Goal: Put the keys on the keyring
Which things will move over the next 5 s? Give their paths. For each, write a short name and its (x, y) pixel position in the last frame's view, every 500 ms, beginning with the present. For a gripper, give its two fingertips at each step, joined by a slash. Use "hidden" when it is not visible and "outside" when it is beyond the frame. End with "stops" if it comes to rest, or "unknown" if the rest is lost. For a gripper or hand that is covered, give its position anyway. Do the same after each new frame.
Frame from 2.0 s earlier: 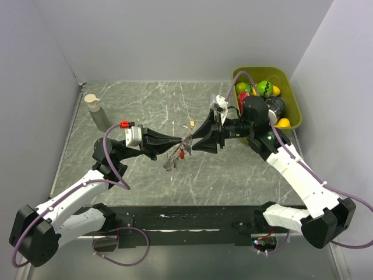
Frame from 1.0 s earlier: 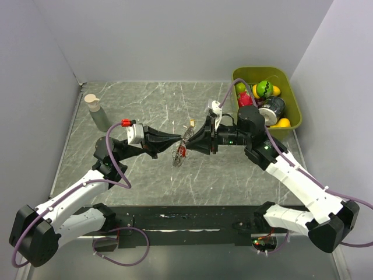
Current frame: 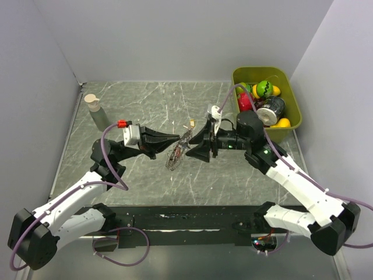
large metal keyring with keys: (179, 150) (179, 151) (180, 152) (180, 152) (180, 150) (182, 150) (182, 145) (182, 143) (183, 146) (183, 145) (185, 147)
robot's left gripper: (179, 136)/(179, 136) (177, 138)/(177, 138) (178, 139)/(178, 139) (178, 139)/(178, 139) (178, 139)/(178, 139) (178, 140)/(178, 140) (175, 138)/(178, 153) (176, 130)/(178, 138) (180, 129)/(181, 137) (183, 130)/(183, 134) (184, 131)/(184, 131)
robot's right gripper: (186, 153)/(188, 142) (195, 139)/(196, 134) (189, 135)/(189, 132) (184, 138)/(184, 137) (182, 140)/(182, 140) (183, 137)/(183, 137) (183, 132)/(183, 132) (184, 135)/(184, 135) stops

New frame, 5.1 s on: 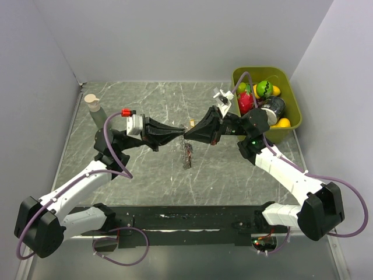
large metal keyring with keys: (186, 147) (183, 147) (182, 148) (182, 152) (181, 153) (181, 153) (181, 153) (178, 157) (177, 165) (178, 173) (175, 178)
robot's left gripper: (185, 131)/(185, 131) (185, 134)/(185, 134) (184, 136)/(184, 136) (181, 142)/(181, 142) (181, 143)/(181, 143) (181, 143)/(181, 143) (181, 145)/(181, 145) (178, 150)/(178, 150) (177, 159)/(177, 159) (180, 170)/(180, 170) (180, 176)/(180, 176)
robot's right gripper: (183, 136)/(183, 136) (184, 136)/(184, 136) (190, 139)/(190, 129) (193, 134)/(193, 128) (188, 129)/(189, 131) (180, 133)/(182, 135) (179, 132)/(179, 132) (179, 131)/(179, 131) (186, 148)/(188, 148) (188, 158)/(192, 159) (186, 163)/(190, 165)

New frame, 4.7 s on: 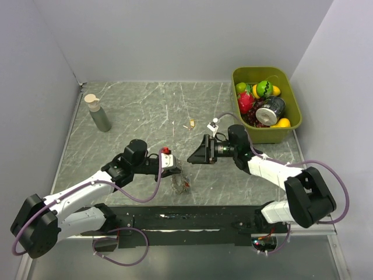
large metal keyring with keys: (180, 177) (172, 179) (171, 180) (170, 182) (170, 182) (171, 182) (177, 169) (176, 164) (176, 162) (176, 161) (178, 160)
robot's left gripper: (180, 172)/(180, 172) (180, 176)/(180, 176) (179, 176)/(179, 176) (179, 177)/(179, 177) (179, 177)/(179, 177) (177, 176)/(177, 176) (177, 172)/(178, 179) (167, 145)/(174, 156) (167, 145)/(169, 153) (170, 154)/(170, 158) (175, 154)/(175, 160)
robot's right gripper: (187, 159)/(192, 161) (185, 162)/(188, 165) (181, 165)/(183, 167) (178, 167)/(181, 168) (177, 171)/(178, 171) (176, 167)/(176, 167) (175, 159)/(175, 159) (177, 155)/(177, 155) (178, 152)/(178, 152) (179, 151)/(179, 151) (182, 150)/(182, 150)

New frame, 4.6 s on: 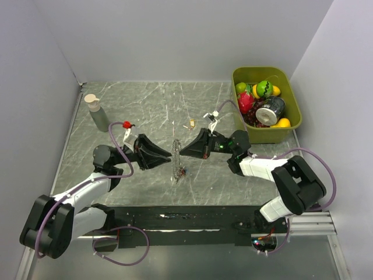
large metal keyring with keys: (177, 161) (179, 160) (181, 159) (182, 157) (182, 156) (183, 158) (185, 158) (186, 159) (184, 162) stops
robot's left gripper: (171, 155)/(171, 159) (176, 153)/(175, 160) (181, 154)/(180, 159) (183, 153)/(183, 155) (184, 152)/(184, 156) (182, 146)/(182, 150) (184, 148)/(184, 148) (184, 148)/(184, 148) (182, 145)/(182, 145) (182, 154)/(182, 154) (183, 152)/(183, 152)
robot's right gripper: (180, 151)/(180, 151) (182, 150)/(182, 150) (182, 150)/(182, 150) (184, 149)/(184, 149) (186, 149)/(186, 149) (186, 149)/(186, 149) (186, 150)/(186, 150) (187, 152)/(187, 148) (191, 142)/(195, 131) (188, 150)/(188, 141) (185, 155)/(185, 149)

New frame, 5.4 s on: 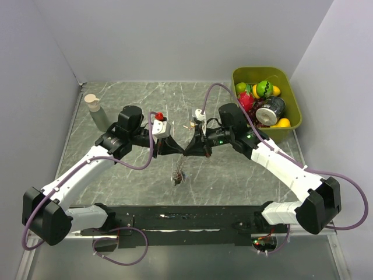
large metal keyring with keys: (181, 164) (182, 159) (185, 155) (184, 156) (185, 156) (185, 152) (185, 150) (185, 149) (184, 155) stops
robot's left gripper: (184, 151)/(184, 151) (177, 139)/(177, 146) (179, 142)/(179, 149) (182, 138)/(181, 144) (186, 140)/(185, 147) (188, 142)/(188, 143) (190, 139)/(190, 139) (189, 139)/(189, 139) (188, 135)/(188, 144) (185, 140)/(185, 145) (187, 138)/(186, 145)
robot's right gripper: (183, 154)/(183, 154) (185, 150)/(185, 150) (187, 143)/(187, 143) stops

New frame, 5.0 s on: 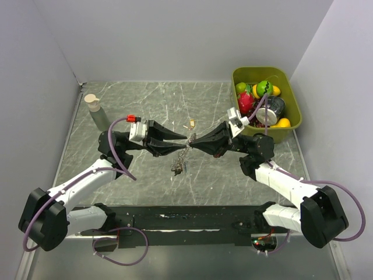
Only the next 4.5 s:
robot's left gripper: (186, 138)/(186, 145) (189, 137)/(189, 143) (191, 140)/(191, 140) (192, 137)/(192, 137) (187, 142)/(187, 142) (187, 142)/(187, 142) (187, 141)/(187, 141) (187, 139)/(187, 139) (182, 131)/(183, 139) (179, 137)/(179, 143)
robot's right gripper: (190, 142)/(190, 142) (190, 142)/(190, 142) (191, 141)/(191, 141) (192, 144)/(192, 137) (192, 140)/(194, 129) (190, 141)/(191, 135) (189, 143)/(190, 138) (188, 141)/(188, 141) (187, 141)/(187, 141) (189, 146)/(189, 146)

